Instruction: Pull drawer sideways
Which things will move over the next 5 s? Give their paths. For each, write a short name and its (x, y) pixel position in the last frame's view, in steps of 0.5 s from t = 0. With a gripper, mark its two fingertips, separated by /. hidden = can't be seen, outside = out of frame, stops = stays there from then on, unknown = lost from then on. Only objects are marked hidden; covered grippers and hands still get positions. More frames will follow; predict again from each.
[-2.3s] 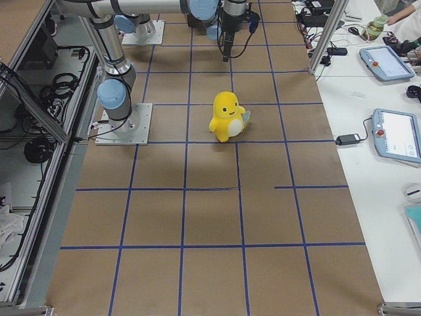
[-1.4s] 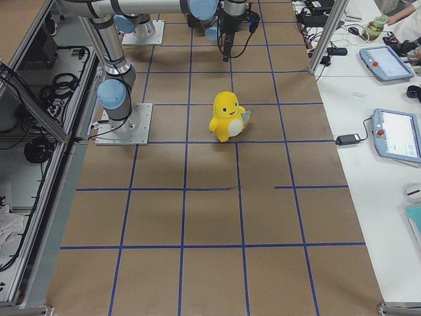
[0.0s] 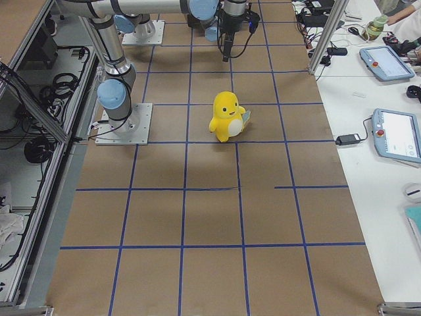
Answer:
left gripper: (203, 24)/(210, 24) (203, 24)/(210, 24) (203, 24)/(210, 24) (203, 25)/(209, 25) (203, 25)/(209, 25) (203, 21)/(209, 21) (203, 16)/(209, 16) (203, 11)/(209, 11) outside outside outside

